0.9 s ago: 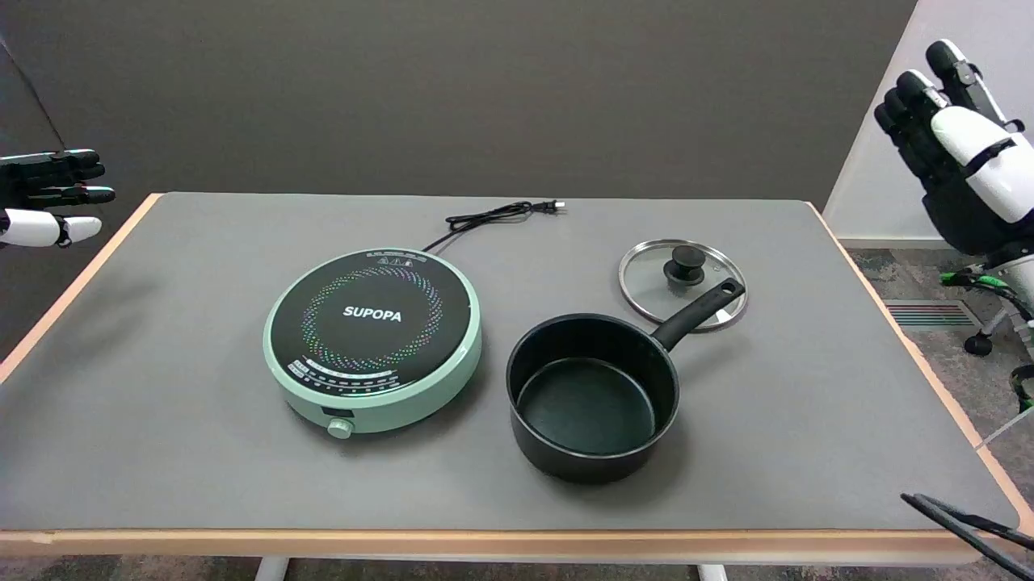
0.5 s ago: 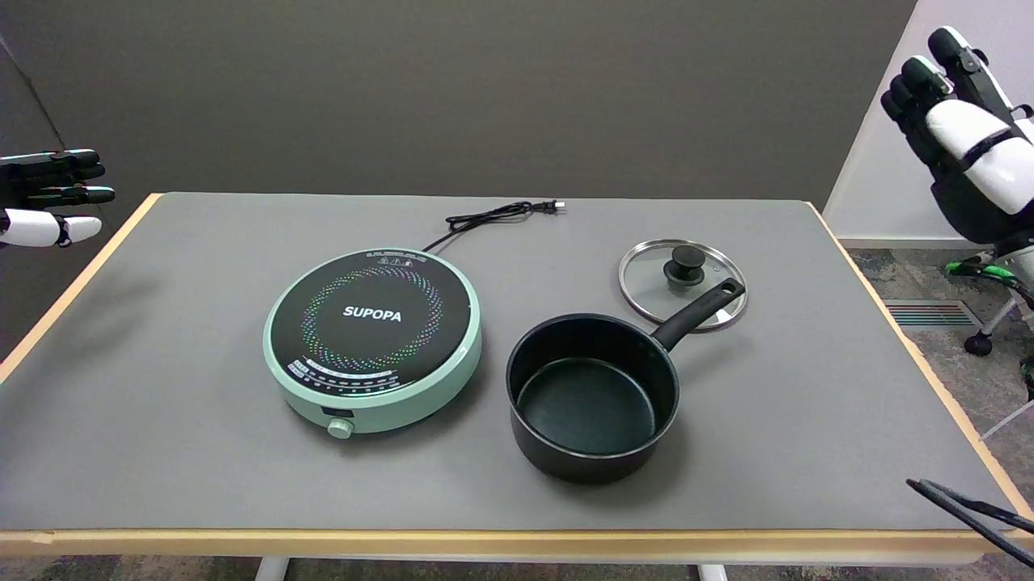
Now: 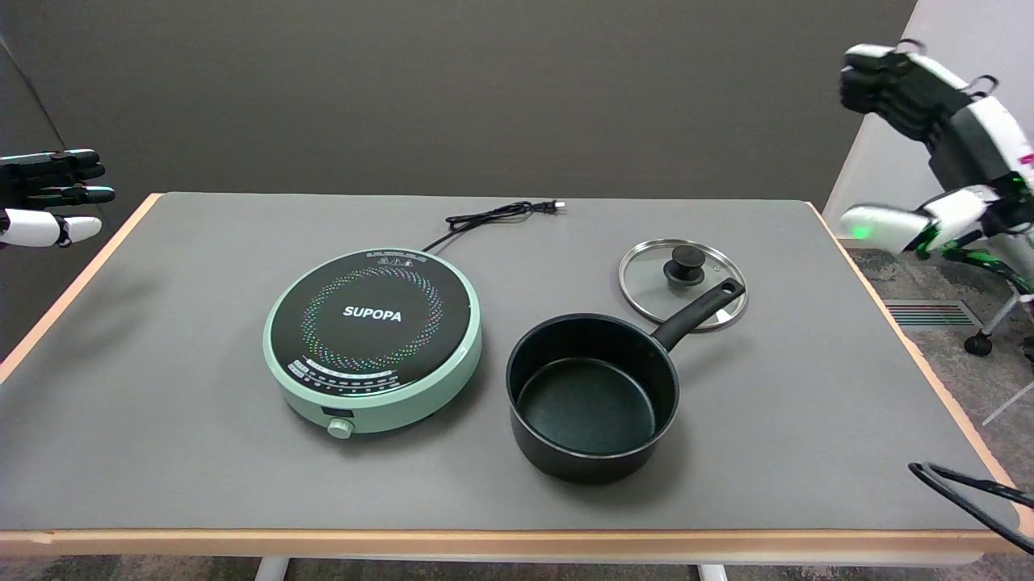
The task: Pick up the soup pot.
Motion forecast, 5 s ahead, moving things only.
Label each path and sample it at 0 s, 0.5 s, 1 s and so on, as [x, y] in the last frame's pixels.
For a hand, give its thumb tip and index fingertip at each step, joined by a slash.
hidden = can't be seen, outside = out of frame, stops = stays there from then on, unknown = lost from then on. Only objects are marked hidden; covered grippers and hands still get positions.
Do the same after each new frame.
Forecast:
right robot hand: [843, 221]/[848, 56] [758, 313]/[703, 111] [729, 366]/[622, 211] [746, 376]/[637, 245] [764, 363]/[645, 232] [752, 374]/[631, 244] [740, 382]/[624, 253] [725, 392]/[625, 265] [709, 376]/[625, 282] [694, 379]/[626, 297] [681, 382]/[631, 313]

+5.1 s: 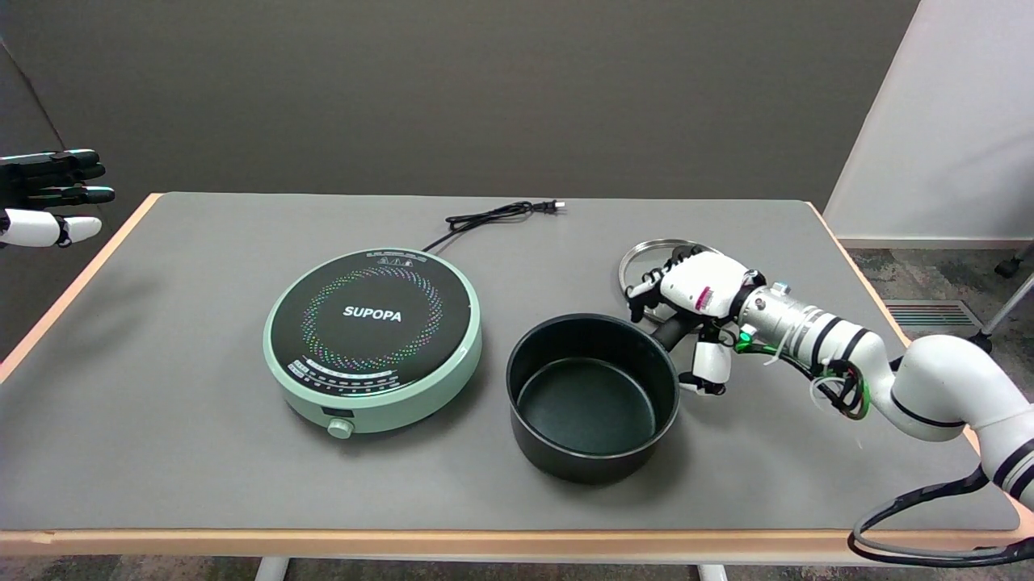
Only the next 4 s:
black soup pot: [599, 391] [599, 391] [600, 390] [601, 389] [600, 386] [595, 379] [590, 367] [586, 344] [583, 321]
right robot hand: [680, 382]/[633, 316] [682, 383]/[651, 322] [681, 359]/[665, 324] [679, 364]/[669, 324] [680, 356]/[669, 322] [681, 352]/[667, 318] [679, 338]/[669, 309] [674, 328]/[670, 299] [670, 319]/[672, 290]

